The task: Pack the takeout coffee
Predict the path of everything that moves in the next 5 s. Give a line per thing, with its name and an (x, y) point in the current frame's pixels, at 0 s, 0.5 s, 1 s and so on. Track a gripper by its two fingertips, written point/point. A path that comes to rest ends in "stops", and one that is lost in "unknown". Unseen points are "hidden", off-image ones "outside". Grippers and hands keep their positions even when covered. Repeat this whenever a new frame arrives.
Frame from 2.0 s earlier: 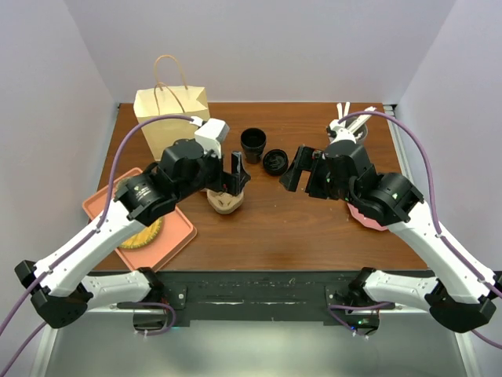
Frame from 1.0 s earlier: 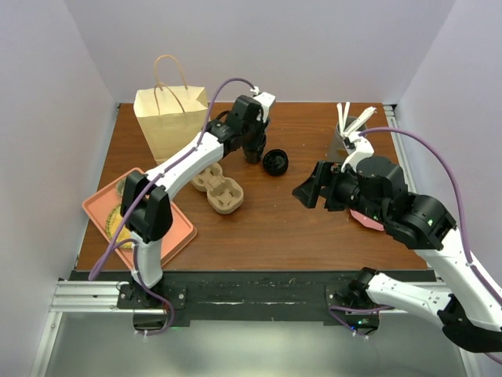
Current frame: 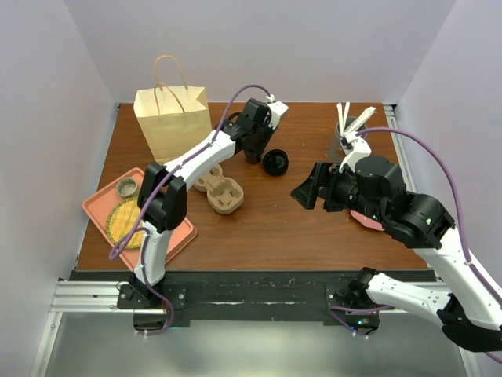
black coffee cup: (253, 146) (253, 146) (253, 146) (254, 147) (254, 146) (253, 146) (254, 148) (254, 147) (254, 143) (259, 169) (264, 195)
robot's left gripper: (261, 142)/(265, 144) (261, 143)/(263, 145) (261, 144)/(262, 145) (262, 144)/(262, 144) (260, 139)/(260, 139) (256, 138)/(256, 138) (263, 142)/(263, 142) (262, 136)/(262, 136) (260, 120)/(260, 120) (259, 123)/(259, 123) (274, 198)/(274, 198)
robot's right gripper: (292, 192)/(316, 191) (292, 192)/(316, 191) (288, 192)/(313, 191) (285, 192)/(311, 190) (285, 191)/(310, 189) (285, 191)/(310, 189) (284, 191)/(309, 189) (284, 191)/(309, 189) (286, 190)/(311, 188) (306, 177)/(329, 181) (321, 174)/(343, 182)

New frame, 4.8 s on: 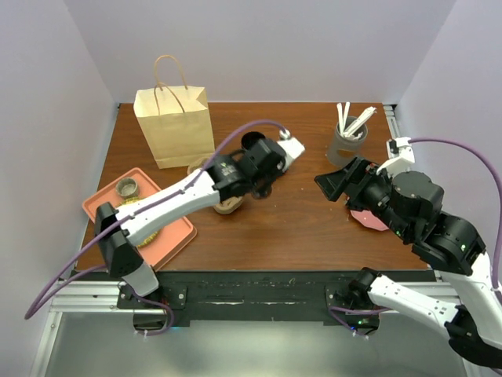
black coffee cup: (261, 183) (268, 210) (272, 225) stops
robot's left gripper: (265, 177)/(265, 177) (281, 212)/(281, 212) (285, 222)/(286, 224) (277, 200)/(297, 215) (219, 203)/(245, 212) (194, 205)/(220, 209) (195, 203)/(223, 208) (195, 202)/(223, 208) (195, 202)/(223, 207) (202, 195)/(229, 200) (232, 173)/(258, 176)
robot's right gripper: (316, 175)/(338, 182) (326, 176)/(348, 183) (328, 180)/(351, 188) (324, 170)/(348, 179) (287, 158)/(302, 162) (278, 156)/(289, 158) (285, 154)/(294, 155) (286, 158)/(292, 159) (288, 158)/(290, 158) (294, 153)/(296, 153) (297, 160)/(298, 160)

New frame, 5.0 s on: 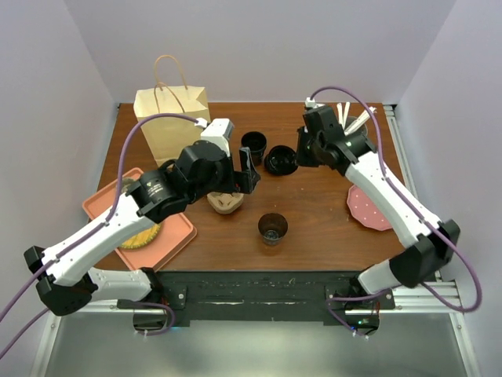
black cup lid: (281, 159) (281, 168) (282, 176) (280, 186) (268, 206) (262, 216) (258, 222) (243, 239) (242, 247) stops
robot's left gripper: (232, 173)/(258, 176) (248, 173)/(272, 176) (267, 178)/(276, 179) (271, 185)/(272, 185) (255, 193)/(256, 194) (259, 205)/(259, 206) (260, 202)/(260, 203) (246, 219)/(246, 220) (247, 228)/(247, 229) stops
robot's right gripper: (296, 160)/(298, 160) (292, 168)/(294, 168) (294, 173)/(295, 173) (290, 173)/(303, 172) (288, 189)/(293, 186) (277, 203)/(280, 204) (277, 205)/(281, 206) (297, 211)/(295, 203) (293, 212)/(289, 204) (275, 215)/(272, 209) (256, 227)/(254, 221)

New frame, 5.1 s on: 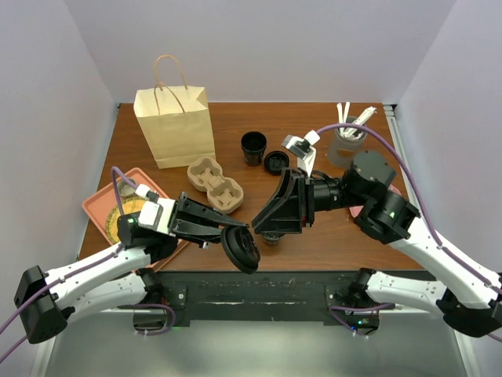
black cup lid: (240, 249) (236, 253) (239, 252) (246, 244) (245, 241) (250, 232) (262, 214) (271, 197) (276, 187) (275, 183) (269, 184)
robot's left gripper: (246, 229)/(245, 231) (242, 231)/(242, 232) (243, 231)/(243, 233) (249, 223)/(248, 228) (245, 219)/(244, 225) (252, 216)/(251, 222) (259, 200)/(259, 205) (256, 179)/(261, 190) (254, 178)/(260, 174) (262, 174)/(268, 166) (272, 171)/(272, 171)
robot's right gripper: (255, 229)/(252, 223) (245, 238)/(243, 234) (246, 233)/(246, 233) (252, 227)/(252, 227) (261, 232)/(261, 232) (280, 239)/(277, 217) (257, 219)/(261, 205) (271, 194)/(272, 194) (275, 181)/(277, 179) (269, 180)/(272, 177) (269, 182)/(274, 178)

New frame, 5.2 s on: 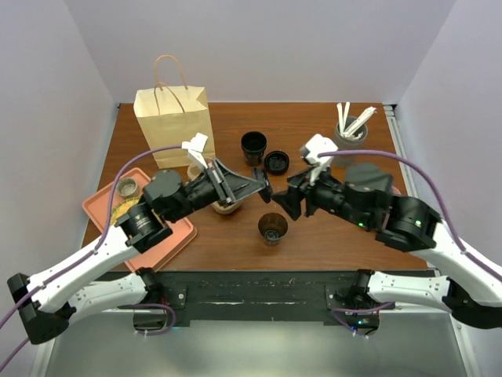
black cup lid: (263, 185) (266, 212) (267, 221) (265, 221) (266, 219) (268, 214) (269, 220) (270, 224) stops
robot's left gripper: (263, 184)/(263, 183) (262, 218)/(261, 218) (260, 225)/(260, 225) (260, 225)/(260, 226) (262, 224)/(261, 225) (238, 185)/(250, 191) (209, 198)/(234, 203) (219, 221)/(237, 222) (230, 219)/(247, 222) (241, 218)/(254, 221) (248, 217)/(257, 219)
robot's right gripper: (272, 194)/(286, 179) (281, 207)/(288, 194) (281, 213)/(285, 200) (271, 211)/(273, 203) (271, 208)/(271, 208) (286, 198)/(286, 198) (282, 217)/(282, 217) (281, 216)/(281, 216) (283, 214)/(283, 214) (284, 217)/(284, 217) (285, 219)/(285, 219)

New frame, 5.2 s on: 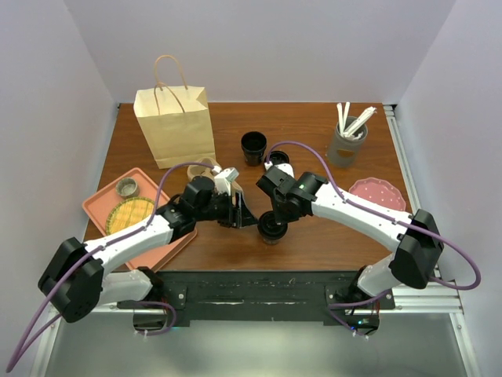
robot's left gripper: (248, 219)/(257, 221) (249, 223)/(257, 225) (250, 222)/(257, 223) (252, 212)/(260, 213) (252, 216)/(257, 217) (253, 217)/(257, 218) (254, 218)/(257, 219) (251, 220)/(256, 221) (249, 224)/(255, 225) (245, 228)/(251, 229) (243, 229)/(250, 230)
robot's right gripper: (284, 220)/(284, 220) (283, 221)/(283, 221) (283, 220)/(283, 220) (283, 220)/(283, 220) (282, 219)/(283, 219) (282, 220)/(282, 219) (282, 219)/(282, 219) (281, 219)/(281, 219) (280, 219)/(281, 219) (274, 222)/(291, 220) (272, 221)/(291, 219)

